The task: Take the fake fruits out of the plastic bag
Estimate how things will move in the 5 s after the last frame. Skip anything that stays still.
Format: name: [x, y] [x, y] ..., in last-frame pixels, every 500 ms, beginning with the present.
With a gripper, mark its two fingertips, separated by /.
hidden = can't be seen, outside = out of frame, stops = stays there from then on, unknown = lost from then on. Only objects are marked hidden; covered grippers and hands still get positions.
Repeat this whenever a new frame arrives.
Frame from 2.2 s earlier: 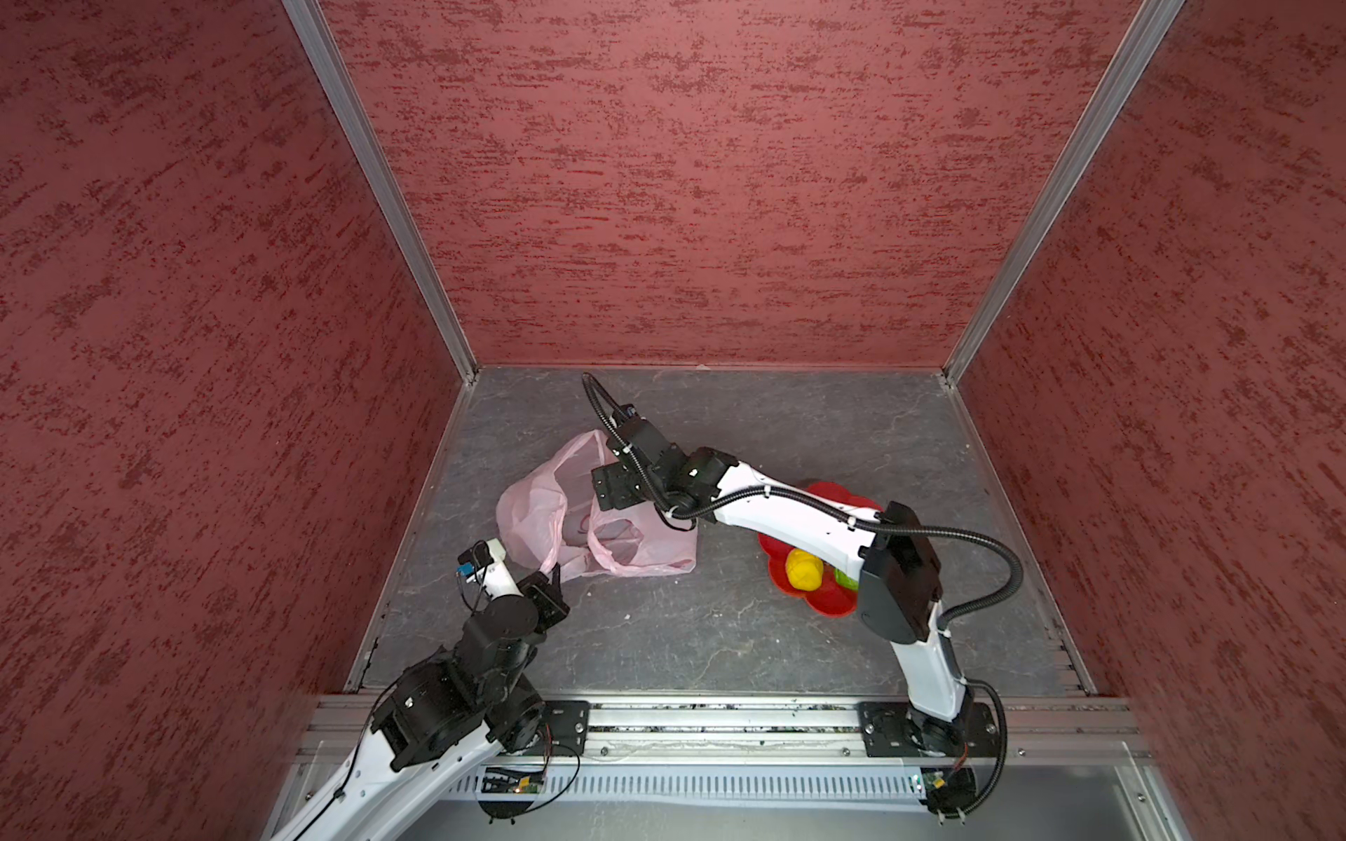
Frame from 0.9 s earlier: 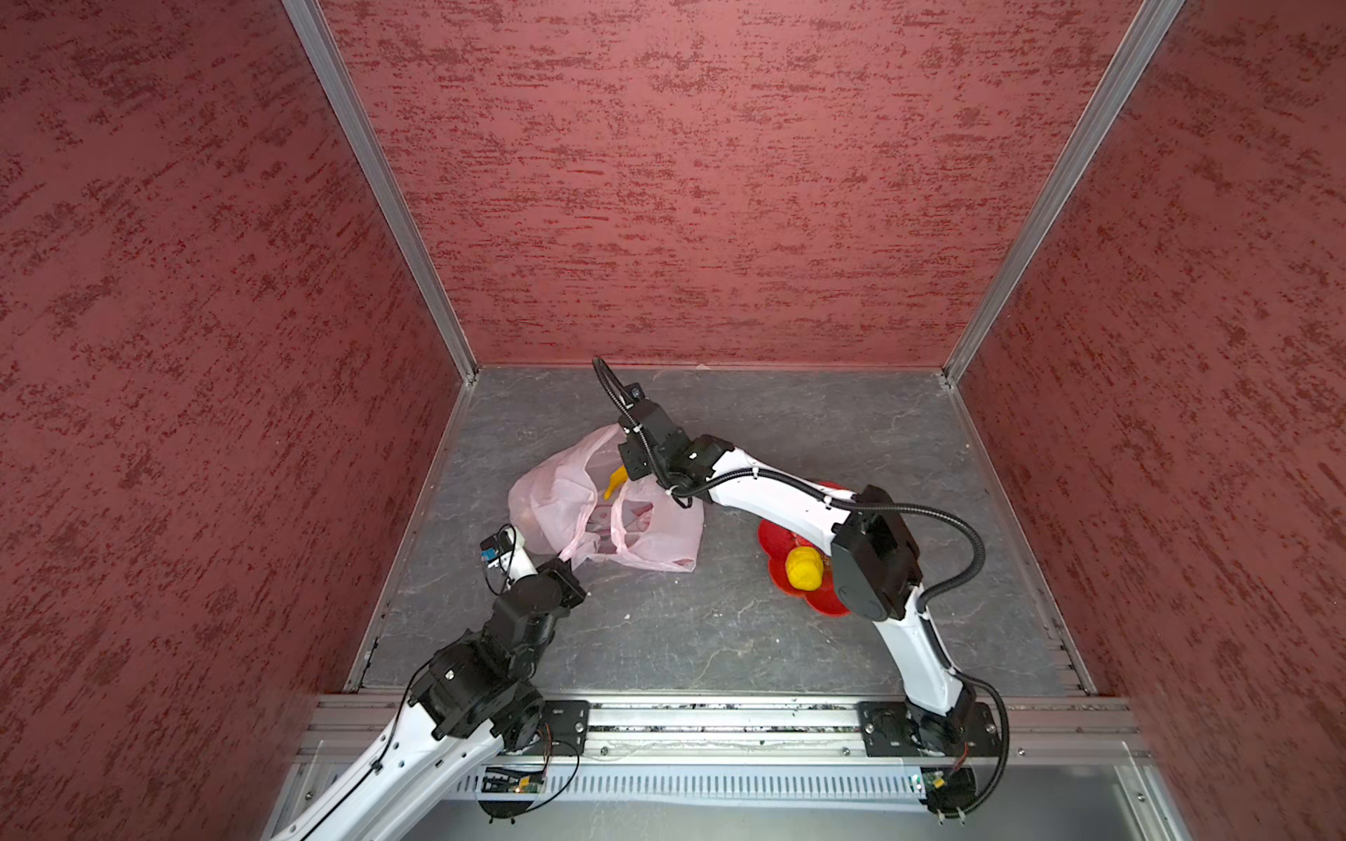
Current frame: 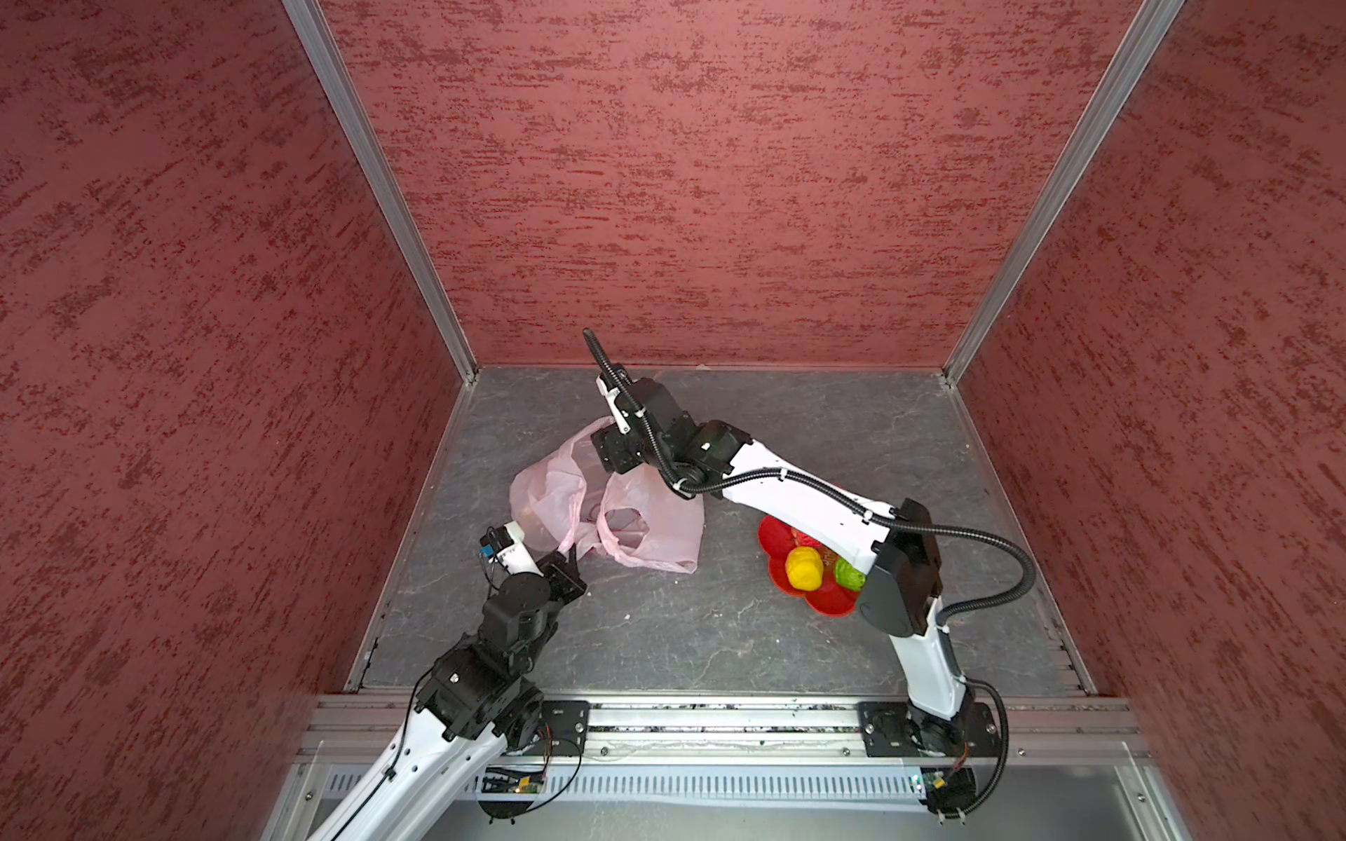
pink plastic bag: [604, 502] [604, 505] [607, 500] [612, 490] [616, 482] [620, 489] [624, 496] [629, 495] [633, 494] stops
yellow banana: hidden hidden hidden [633, 460] [632, 464] [628, 475] [634, 476] [642, 478] [649, 481] [647, 486] [641, 490]
robot's left gripper: [572, 544]/[573, 543] [572, 553]/[573, 552] [571, 557]/[572, 557] [573, 556]/[574, 556] [580, 540]/[580, 540] [580, 552]/[580, 552] [575, 563]/[575, 563] [575, 582]/[575, 582] [581, 570]/[582, 570] [585, 553]/[585, 553] [586, 548]/[586, 548]
robot's right gripper: [595, 438]/[632, 418] [607, 475]/[645, 457] [638, 444]/[673, 435] [644, 432]/[645, 432] [630, 394]/[630, 394] [612, 440]/[613, 439] [636, 446]/[636, 446] [658, 449]/[668, 444] [659, 467]/[693, 450] [679, 500]/[701, 487] [618, 535]/[631, 528]

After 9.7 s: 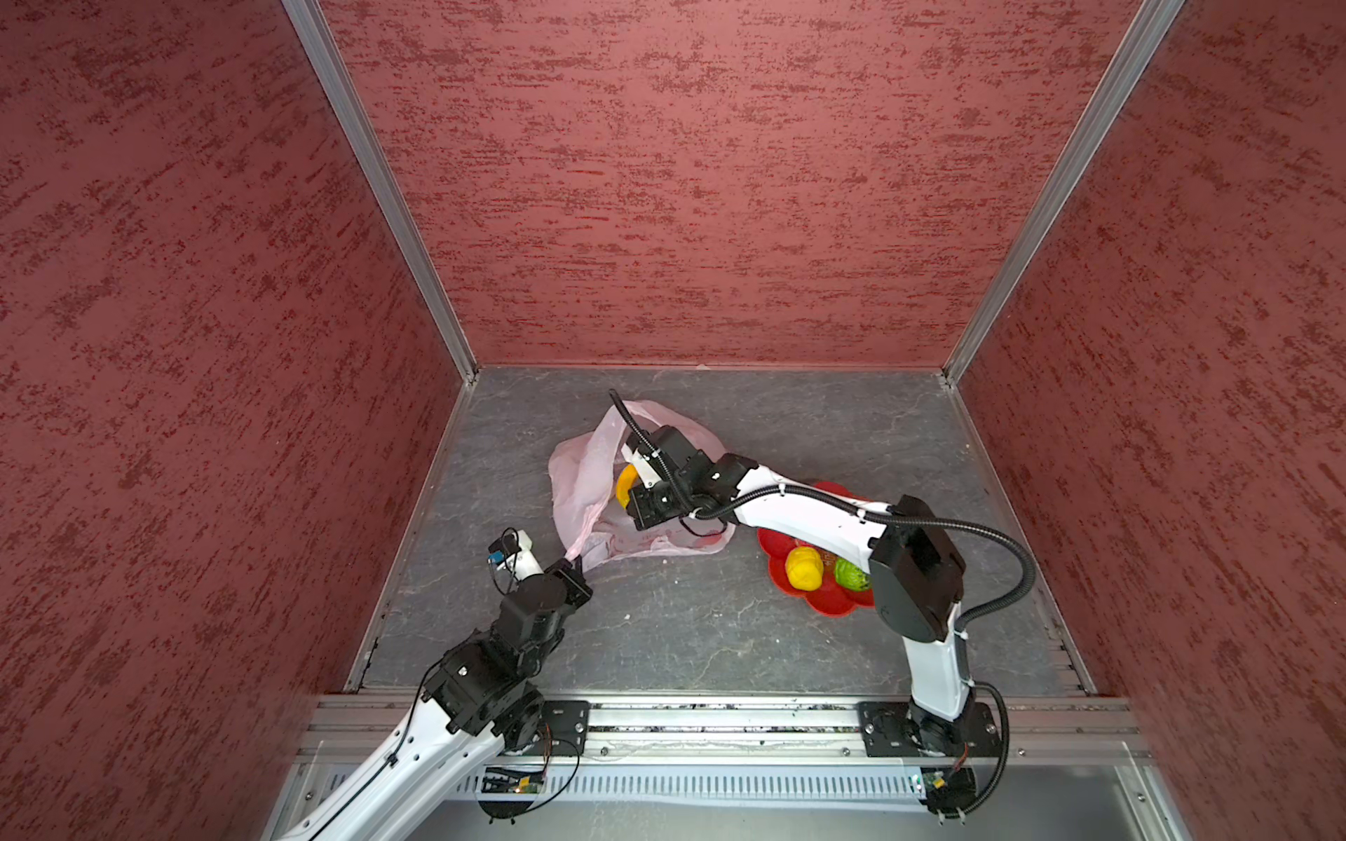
yellow banana: [629, 490] [622, 499] [598, 469] [574, 442] [696, 431] [774, 481] [782, 519] [784, 526] [784, 530] stops
robot's right gripper: [630, 508]/[632, 507] [627, 525]/[629, 524] [616, 511]/[618, 509] [587, 473]/[589, 471] [697, 464]/[699, 463] [772, 507]/[774, 506] [782, 538]/[784, 538] [787, 545]/[789, 544] stops

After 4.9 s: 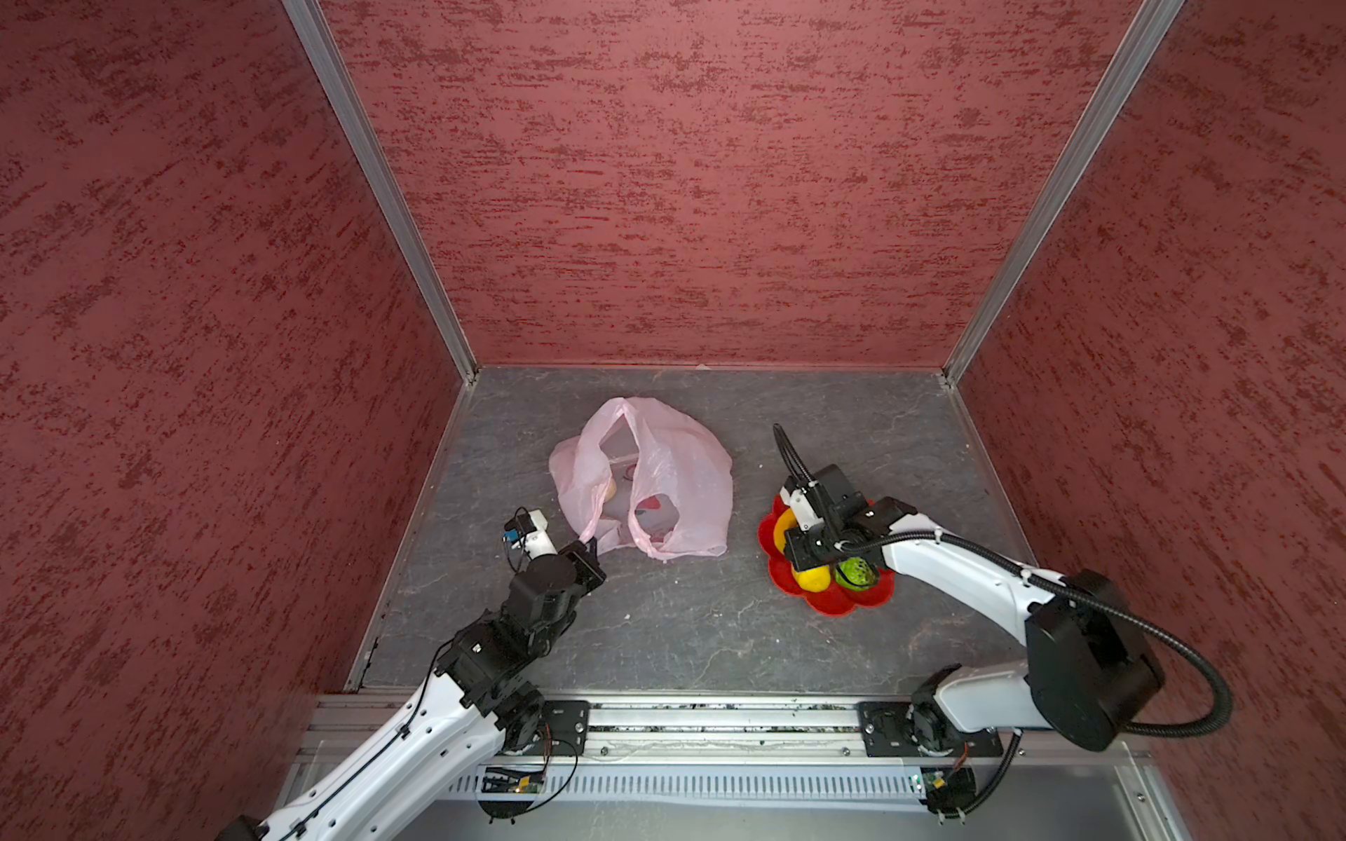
pink plastic bag: [642, 477] [642, 479] [639, 486] [636, 494] [632, 502] [626, 510] [620, 519] [621, 517] stops
robot's left gripper: [594, 539]/[594, 539] [590, 539]/[591, 539] [567, 542]/[567, 542] [570, 547]/[571, 547] [551, 550]/[551, 549] [545, 556]/[545, 555] [538, 555]/[538, 555] [541, 556]/[541, 555] [548, 566]/[549, 566] [549, 591]/[550, 590] [552, 592]/[552, 591]
robot's right gripper: [785, 553]/[792, 551] [785, 545]/[803, 540] [744, 479]/[762, 473] [619, 475]/[631, 468] [590, 500]/[601, 494] [592, 509]/[605, 501] [589, 520]/[606, 508] [588, 523]/[598, 515] [580, 519]/[597, 507] [569, 515]/[601, 495] [564, 509]/[602, 488]

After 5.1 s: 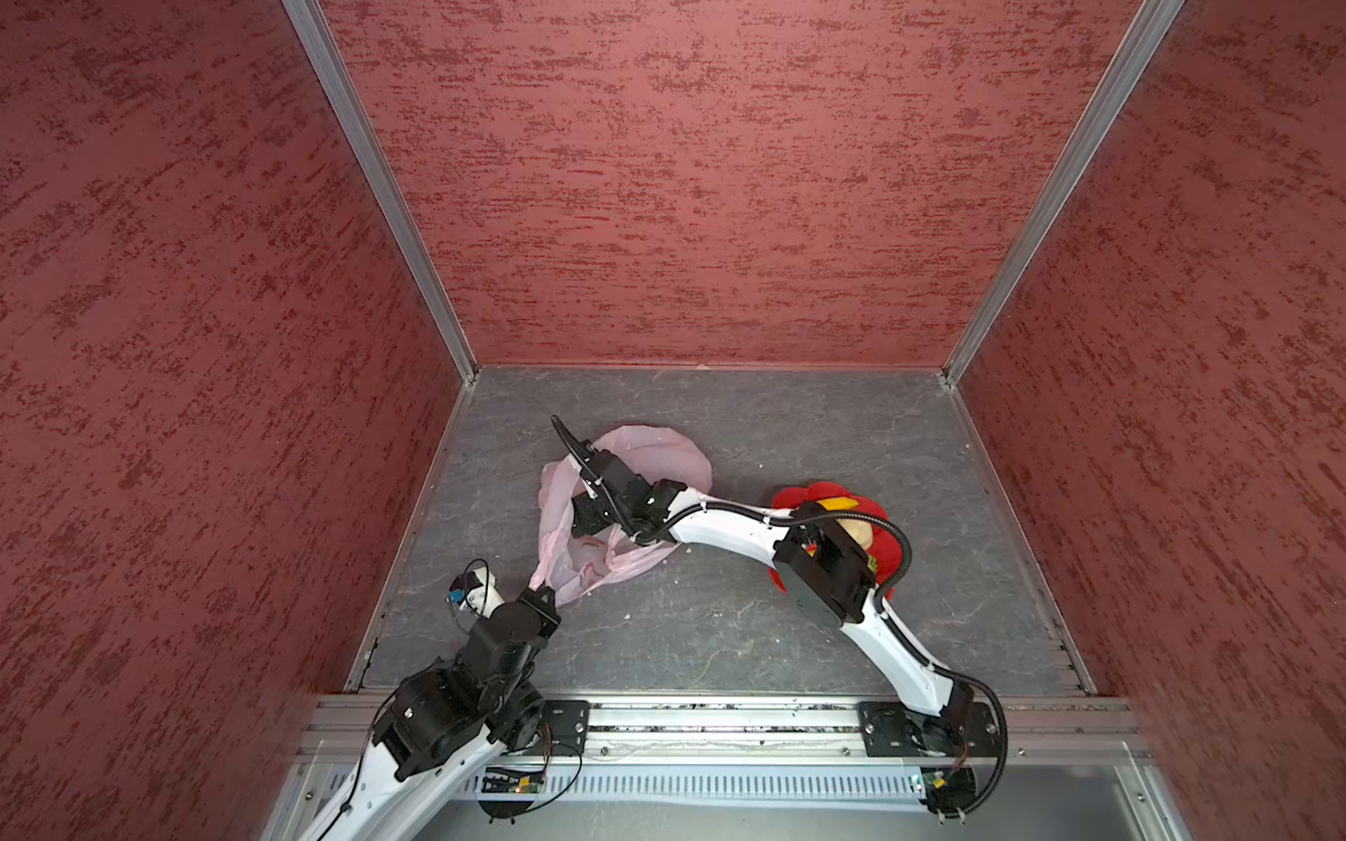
pink plastic bag: [618, 507] [618, 506] [618, 505] [620, 503] [628, 498] [635, 490] [639, 479] [653, 460] stops
beige pear-shaped fruit: hidden hidden hidden hidden hidden [608, 500] [620, 511] [664, 504] [750, 502] [798, 521] [798, 530]
robot's left gripper: [552, 592]/[552, 591] [552, 592]/[553, 592] [552, 592]/[553, 592] [552, 592]/[552, 591] [549, 574]/[550, 573] [562, 548]/[562, 547] [562, 524]/[562, 524] [591, 511]/[591, 511] [601, 506]/[601, 505] stops
robot's right gripper: [566, 508]/[604, 488] [571, 505]/[609, 487] [577, 502]/[613, 487] [581, 499]/[606, 488] [594, 512]/[619, 500] [595, 522]/[620, 506] [621, 528]/[646, 511] [660, 525]/[687, 510] [746, 516]/[777, 508] [803, 541]/[836, 540] [793, 546]/[824, 545]

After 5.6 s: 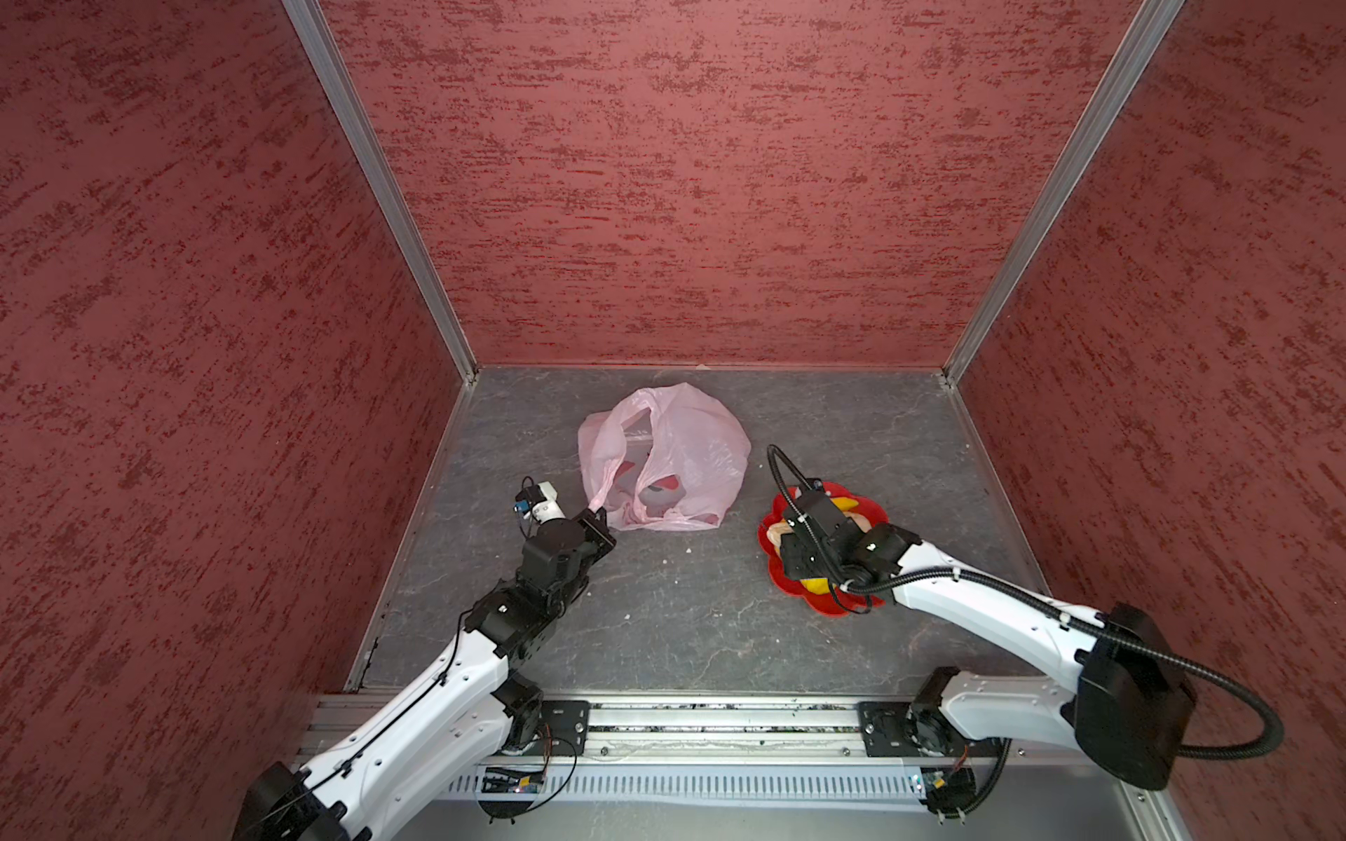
pink plastic bag: [663, 458] [663, 458] [663, 458] [663, 458] [665, 458] [674, 446] [688, 425] [689, 422] [677, 447] [676, 467] [698, 441]
robot's left gripper: [602, 509]/[603, 508] [602, 509]/[603, 508] [603, 508]/[603, 508] [603, 508]/[603, 508] [604, 507]/[604, 507] [614, 507]/[614, 506] [631, 474]/[635, 471] [634, 471]/[660, 453] [601, 477]/[639, 459] [604, 494]/[640, 479] [632, 462]/[667, 445]
robot's right gripper: [783, 551]/[813, 549] [778, 551]/[808, 548] [776, 551]/[809, 548] [775, 551]/[811, 547] [774, 548]/[814, 544] [787, 518]/[830, 518] [793, 512]/[837, 513] [791, 506]/[836, 509] [780, 494]/[825, 495] stops

